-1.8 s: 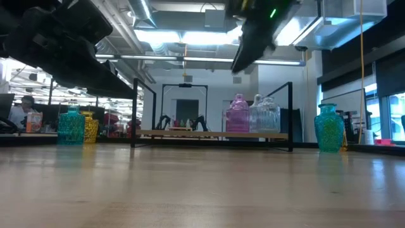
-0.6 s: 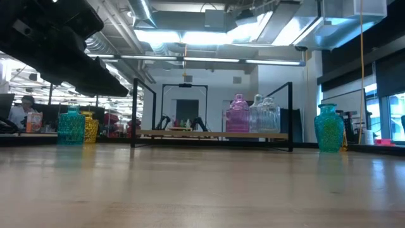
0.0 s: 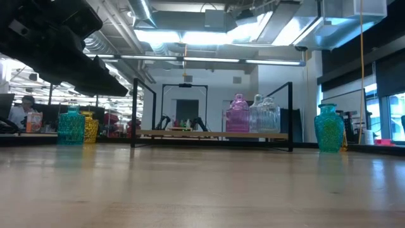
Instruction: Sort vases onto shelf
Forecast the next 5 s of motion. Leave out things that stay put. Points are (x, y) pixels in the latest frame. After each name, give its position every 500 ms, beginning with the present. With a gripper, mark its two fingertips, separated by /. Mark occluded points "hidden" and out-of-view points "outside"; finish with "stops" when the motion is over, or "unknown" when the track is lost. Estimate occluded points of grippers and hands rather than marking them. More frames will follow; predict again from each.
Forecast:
pink bulb-shaped vase: hidden hidden hidden hidden hidden (404, 105) (336, 83) (251, 54) (241, 73) (246, 80) (244, 100)
robot's left gripper: (125, 92)/(116, 85) (125, 92)/(116, 85) (125, 92)/(116, 85) (125, 92)/(116, 85) (125, 92)/(116, 85) (125, 93)/(116, 86) (124, 102)/(115, 97) (127, 110)/(118, 106) (150, 96)/(146, 92) (168, 105)/(166, 101) (158, 122)/(154, 121)
robot's right gripper: outside outside outside outside outside outside (337, 26)/(337, 26) (266, 32)/(266, 32) (250, 55)/(250, 55) (251, 63)/(251, 63) (247, 83)/(247, 83)

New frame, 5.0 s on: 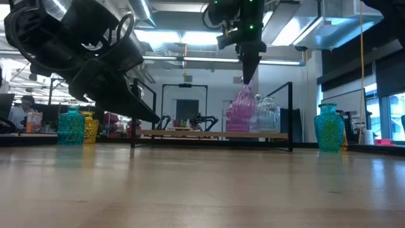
pink bulb-shaped vase: (244, 100) (241, 113) stops
robot's left gripper: (158, 122)/(154, 121) (158, 122)/(154, 121) (158, 122)/(154, 121) (158, 122)/(154, 121) (158, 122)/(154, 121) (160, 120)/(157, 119) (167, 118)/(165, 118) (140, 71)/(140, 69) (106, 73)/(109, 72) (87, 86)/(91, 87) (76, 93)/(80, 95)
robot's right gripper: (247, 83)/(247, 83) (245, 95)/(245, 95) (244, 97)/(244, 97) (245, 94)/(244, 92) (253, 52)/(252, 54) (284, 41)/(280, 44) (291, 47)/(286, 51) (282, 47)/(277, 50) stops

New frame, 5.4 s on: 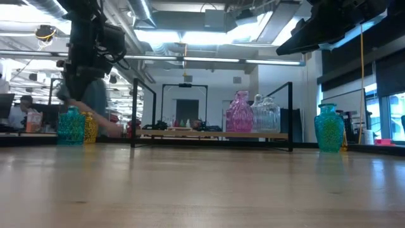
teal cylindrical vase: (71, 127) (71, 127) (71, 127) (71, 126) (71, 126) (69, 125) (65, 124) (68, 122) (93, 108) (132, 85) (171, 63)
robot's left gripper: (74, 99)/(78, 101) (75, 101)/(79, 103) (74, 103)/(78, 106) (72, 109)/(76, 111) (73, 113)/(76, 115) (74, 112)/(75, 112) (67, 107)/(67, 108) (67, 104)/(66, 104) (79, 83)/(78, 83) (108, 52)/(106, 52) (163, 42)/(162, 41)

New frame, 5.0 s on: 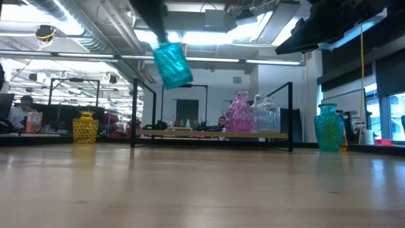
teal cylindrical vase: (171, 63) (192, 81) (201, 94) (206, 108) (210, 114) (213, 116) stops
robot's left gripper: (163, 42)/(162, 41) (188, 63)/(188, 63) (197, 78)/(197, 78) (204, 95)/(204, 95) (205, 99)/(205, 99) (208, 102)/(208, 102) (210, 102)/(210, 102) (212, 102)/(212, 101) (212, 101)/(212, 102) (217, 99)/(218, 100) (216, 99)/(217, 100)

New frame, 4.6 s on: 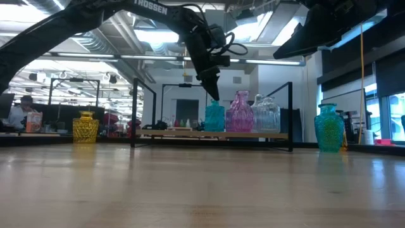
robot's left gripper: (217, 99)/(218, 100) (216, 99)/(217, 100) (211, 73)/(212, 72) (195, 61)/(193, 55) (170, 57)/(167, 53) (159, 69)/(156, 66) (165, 67)/(163, 65) (201, 80)/(203, 80) (210, 101)/(214, 101) stops
robot's right gripper: (279, 53)/(275, 57) (279, 53)/(275, 57) (279, 53)/(275, 57) (279, 54)/(276, 58) (278, 50)/(274, 54) (288, 34)/(288, 38) (284, 34)/(286, 37) (281, 45)/(282, 46) stops

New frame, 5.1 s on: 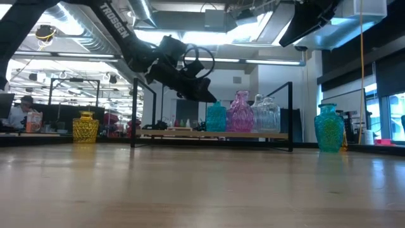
pink bulb-shaped vase: (242, 113) (242, 113) (242, 113) (242, 113) (242, 113) (234, 113) (229, 112) stops
teal cylindrical vase: (216, 117) (216, 117) (217, 117) (217, 117) (217, 117) (211, 116) (206, 116) stops
teal urn-shaped vase: (329, 128) (329, 128) (329, 128) (329, 128) (329, 128) (329, 128) (329, 128) (329, 128) (330, 128) (331, 128) (322, 121)
wooden shelf with black frame: (212, 124) (212, 124) (212, 124) (212, 124) (212, 124) (203, 123) (196, 123) stops
pink cylindrical vase: (238, 115) (238, 115) (238, 115) (238, 115) (238, 115) (231, 115) (226, 115) stops
clear ribbed vase: (268, 116) (268, 116) (268, 116) (268, 116) (268, 116) (261, 116) (256, 115) stops
clear glass vase: (258, 115) (258, 115) (258, 115) (258, 115) (258, 115) (252, 114) (247, 114) stops
robot's left gripper: (212, 101)/(216, 101) (211, 100)/(215, 100) (212, 102)/(216, 102) (213, 100)/(217, 101) (189, 84)/(192, 84) (165, 94)/(165, 93) (167, 89)/(167, 89) (154, 81)/(154, 81) stops
robot's right gripper: (280, 45)/(282, 46) (280, 45)/(282, 45) (280, 45)/(282, 46) (281, 45)/(282, 46) (291, 54)/(293, 53) (309, 81)/(313, 79) (312, 83)/(316, 82) (319, 88)/(323, 87) (325, 108)/(329, 107) (325, 114)/(328, 114) (326, 106)/(327, 106)

